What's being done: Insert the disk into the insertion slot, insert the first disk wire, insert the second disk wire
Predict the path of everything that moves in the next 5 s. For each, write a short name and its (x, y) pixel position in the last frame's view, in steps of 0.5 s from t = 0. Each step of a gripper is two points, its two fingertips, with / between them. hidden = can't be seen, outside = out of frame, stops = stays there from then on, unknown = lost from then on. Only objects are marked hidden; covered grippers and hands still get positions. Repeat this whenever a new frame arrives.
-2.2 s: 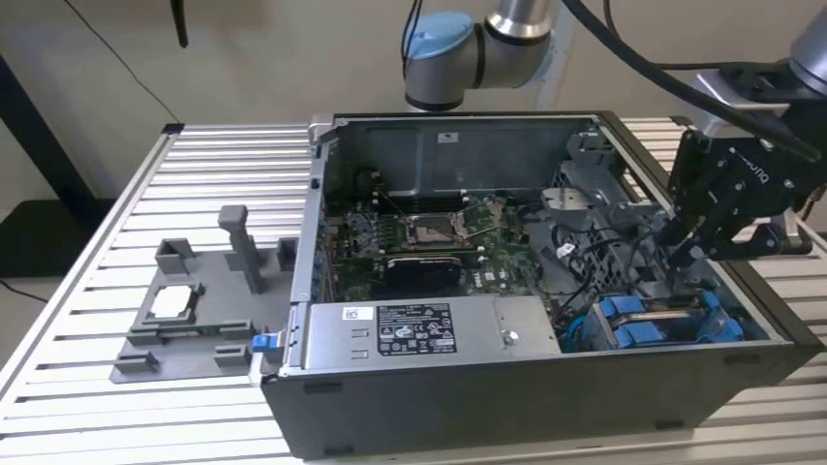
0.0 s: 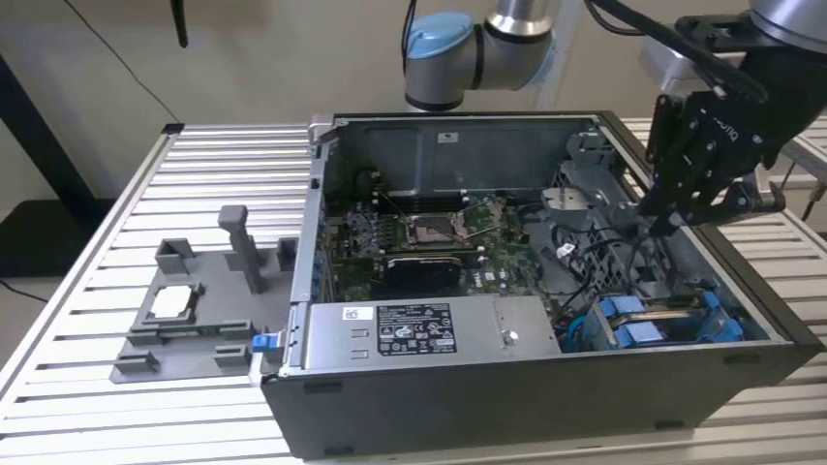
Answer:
gripper: (648, 213)/(659, 232) (644, 209)/(655, 228) (640, 209)/(651, 228) (640, 208)/(651, 228) (639, 208)/(651, 228) (636, 208)/(647, 227) (630, 207)/(642, 226) (628, 210)/(640, 229) (626, 215)/(638, 233) (622, 217)/(636, 235) (621, 222)/(634, 238)

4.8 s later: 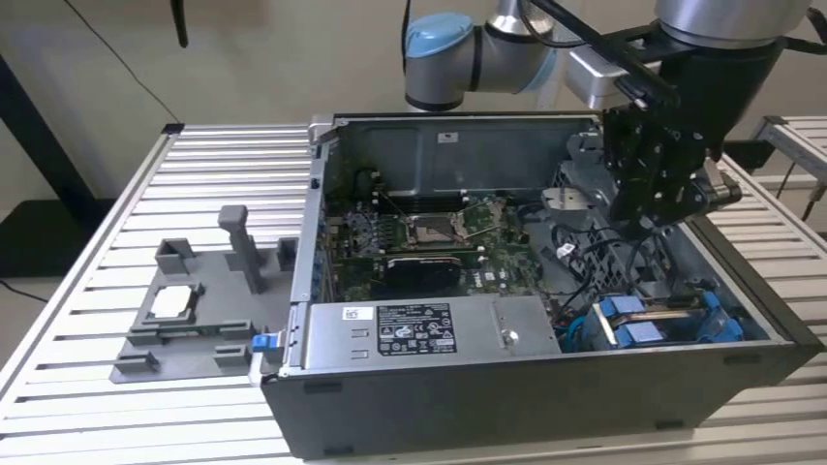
gripper: (621, 219)/(635, 237) (624, 228)/(633, 238) (626, 232)/(634, 241) (627, 234)/(631, 238) (621, 232)/(631, 242) (622, 235)/(631, 244) (624, 238)/(632, 246) (627, 241)/(631, 245) (630, 243)/(634, 247) (640, 254)/(644, 258) (653, 269)/(657, 274)

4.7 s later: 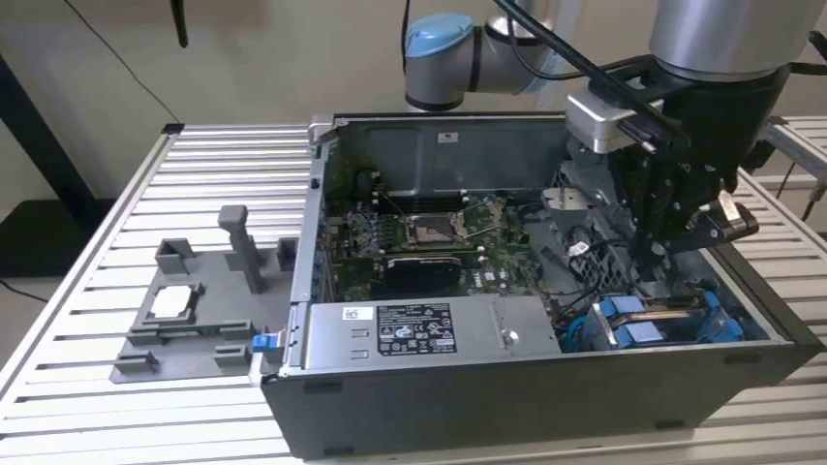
gripper: (645, 260)/(649, 264) (658, 275)/(663, 280) (665, 285)/(670, 290) (663, 285)/(667, 290) (658, 280)/(662, 285) (654, 274)/(657, 279) (654, 274)/(657, 279) (653, 276)/(656, 282) (651, 282)/(655, 287) stops

